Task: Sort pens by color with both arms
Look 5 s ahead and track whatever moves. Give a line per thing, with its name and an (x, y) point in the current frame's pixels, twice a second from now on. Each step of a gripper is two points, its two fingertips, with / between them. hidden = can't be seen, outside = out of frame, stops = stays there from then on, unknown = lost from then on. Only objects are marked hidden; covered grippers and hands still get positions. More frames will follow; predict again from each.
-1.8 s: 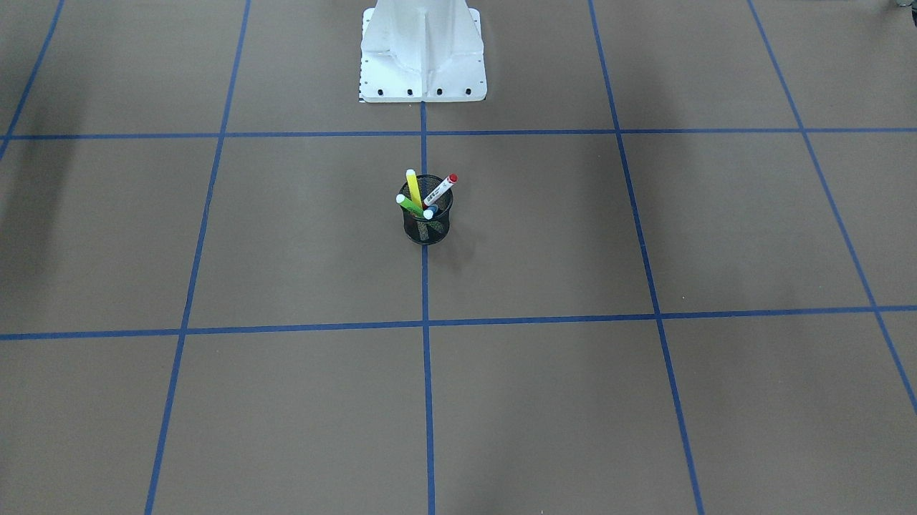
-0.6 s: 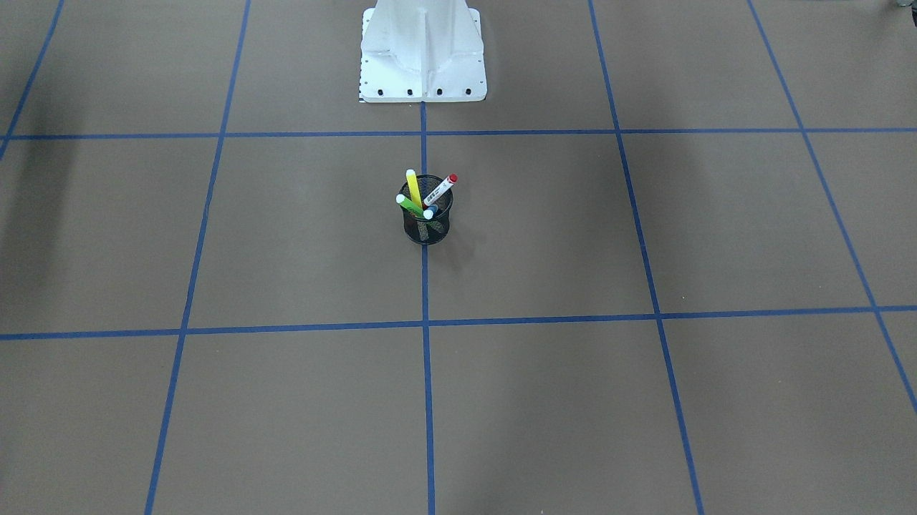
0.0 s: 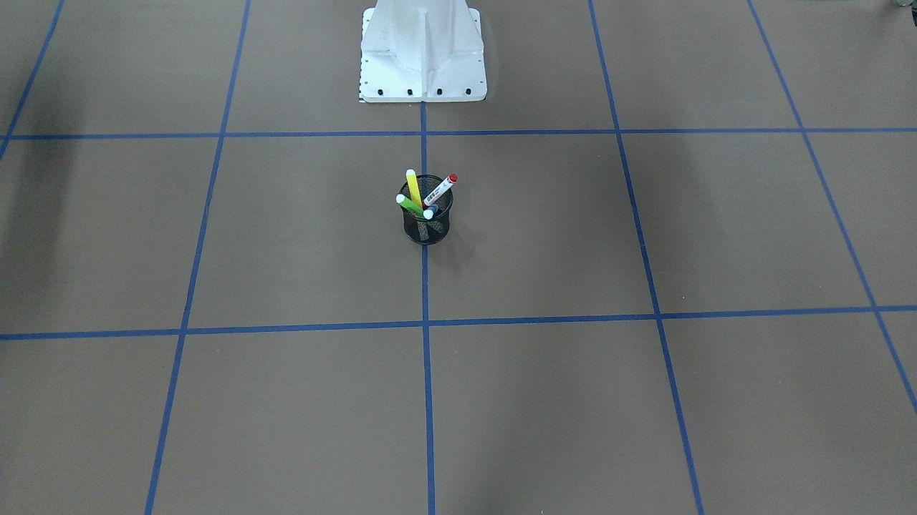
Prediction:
robot's left gripper: outside outside/(862, 144) (811, 203)/(746, 171) (678, 204)/(613, 181) (562, 173)/(502, 166) (466, 173)/(408, 180) (444, 193)/(393, 202) (442, 206)/(405, 210) (440, 216)/(411, 218) (444, 221)/(417, 223) (443, 224)/(420, 225)

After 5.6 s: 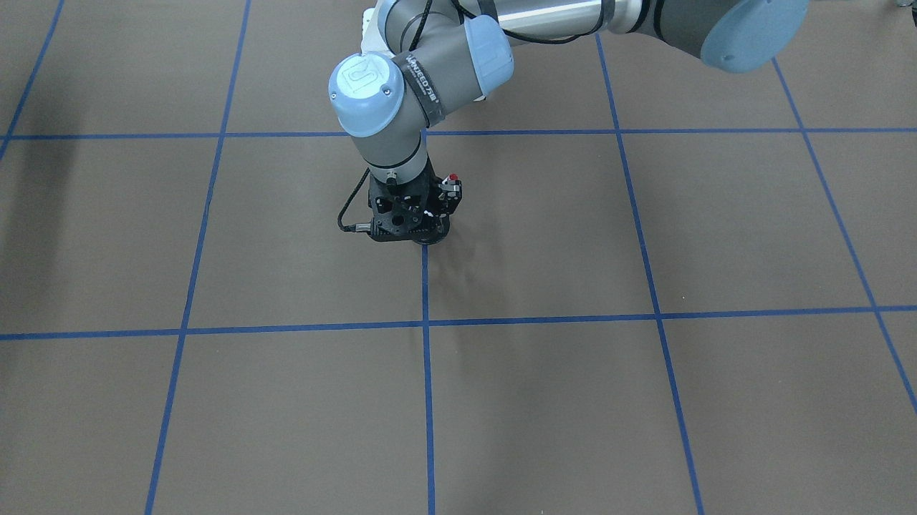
blue pen: hidden hidden hidden hidden hidden hidden hidden hidden (403, 189) (363, 257) (323, 326)
robot's left gripper: (440, 221)/(417, 223) (438, 219)/(418, 221) (442, 220)/(424, 221) (442, 218)/(426, 219) (443, 218)/(427, 219) (440, 217)/(429, 217) (441, 202)/(431, 202) (437, 171)/(425, 170) (413, 174)/(400, 172) (370, 218)/(356, 215) (334, 303)/(320, 299)

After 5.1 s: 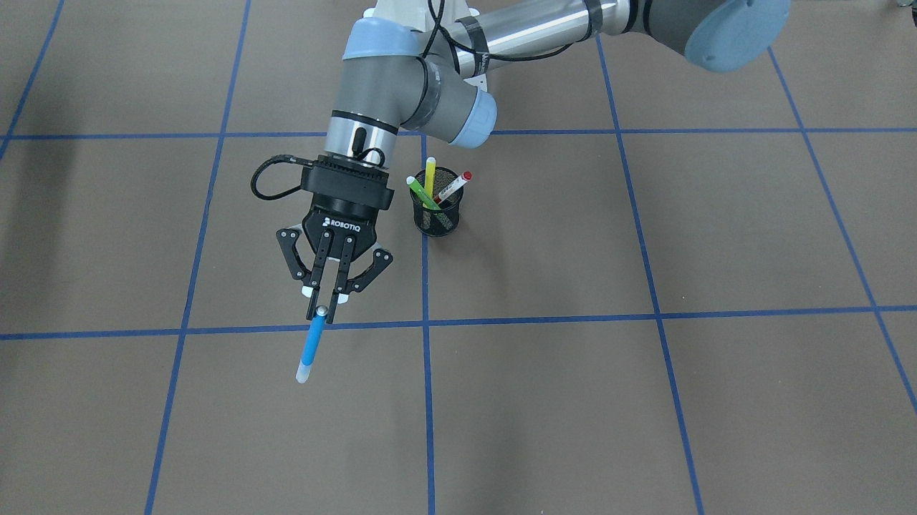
blue pen: (311, 346) (325, 366) (338, 386) (345, 391) (345, 382) (345, 372) stops
robot's left gripper: (329, 321)/(314, 318) (340, 364)/(327, 364) (353, 379)/(340, 379) (341, 368)/(327, 367) (330, 353)/(301, 351) (298, 323)/(256, 316) (298, 275)/(235, 261) (340, 210)/(278, 195) (455, 179)/(394, 162) (570, 210)/(509, 187) (659, 239)/(599, 210)
robot's right gripper: outside outside outside outside outside outside outside outside outside (121, 225)/(60, 226) (308, 203)/(247, 191)

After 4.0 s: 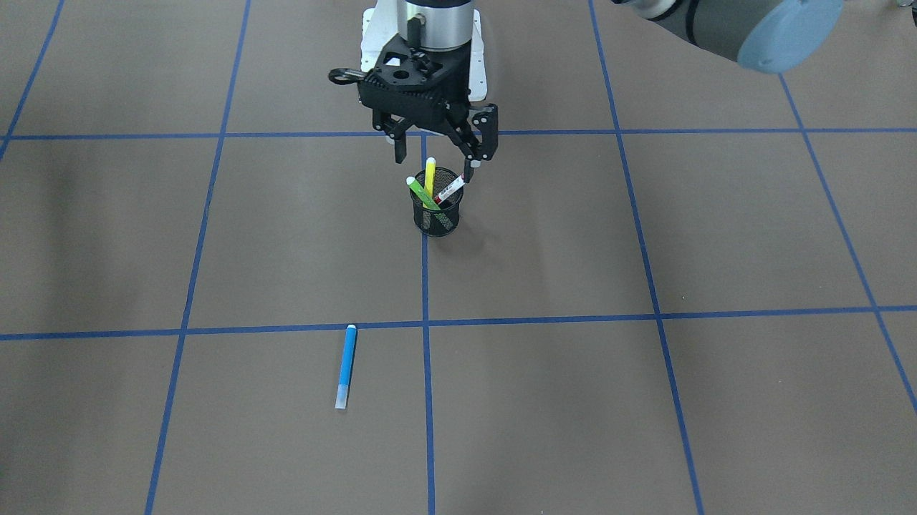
robot's left gripper: (463, 180)/(402, 162) (577, 212)/(516, 189) (664, 240)/(604, 211) (713, 250)/(654, 218) (728, 245)/(668, 213) (737, 245)/(676, 212) stops
robot's right gripper: outside (137, 226)/(77, 227) (317, 202)/(255, 190) (426, 202)/(367, 184) (486, 193)/(433, 173) (492, 178)/(445, 161) (482, 181)/(451, 170) (477, 187)/(459, 181) (474, 182)/(456, 175) (469, 180)/(453, 173) (466, 178)/(456, 174)

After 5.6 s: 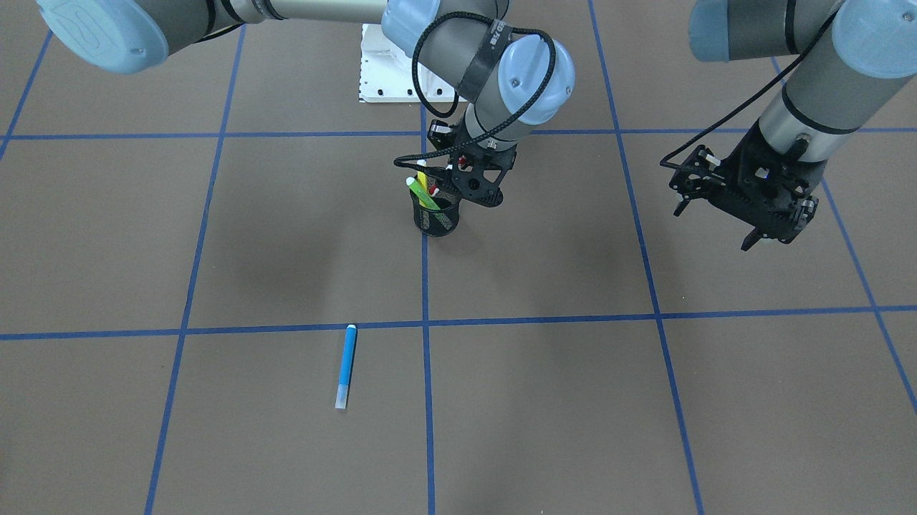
white marker with red cap: (444, 176) (433, 201) (422, 225) (416, 260) (413, 307) (410, 353) (408, 378) (407, 374) (404, 370) stops
yellow pen: (424, 193) (432, 195) (440, 198) stops
robot's left gripper: (742, 245)/(680, 213) (740, 244)/(678, 213) (739, 245)/(677, 213) (738, 246)/(677, 215) (737, 248)/(677, 217) (737, 253)/(676, 223) (735, 260)/(675, 230) (735, 261)/(675, 230) (735, 260)/(674, 229) (728, 256)/(667, 228) (671, 245)/(610, 220)
robot's right gripper: (461, 164)/(452, 160) (457, 156)/(446, 152) (444, 173)/(430, 169) (428, 239)/(414, 237) (417, 319)/(404, 317) (417, 351)/(405, 350) (422, 339)/(410, 338) (420, 337)/(409, 336) (436, 335)/(398, 332) (444, 338)/(385, 335) (396, 340)/(333, 336)

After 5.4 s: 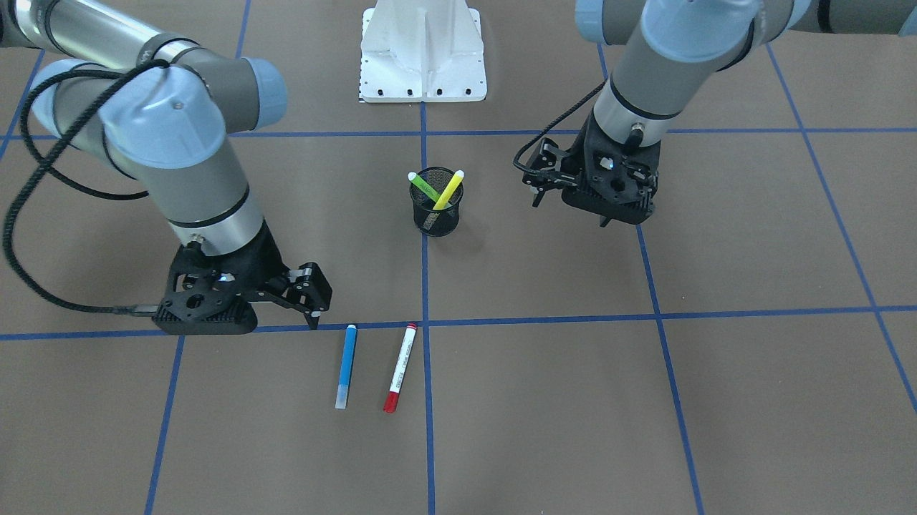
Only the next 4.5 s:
robot's left gripper: (601, 222)/(540, 204) (539, 199)/(482, 183) (498, 159)/(443, 154) (434, 148)/(381, 161) (421, 159)/(376, 182) (430, 174)/(394, 194) (437, 184)/(408, 199) (432, 179)/(406, 192) (428, 181)/(411, 190) (425, 180)/(412, 187)
robot's right gripper: (314, 324)/(247, 325) (213, 306)/(143, 317) (175, 299)/(104, 313) (171, 299)/(101, 313) (168, 302)/(96, 316) (161, 306)/(87, 322) stops

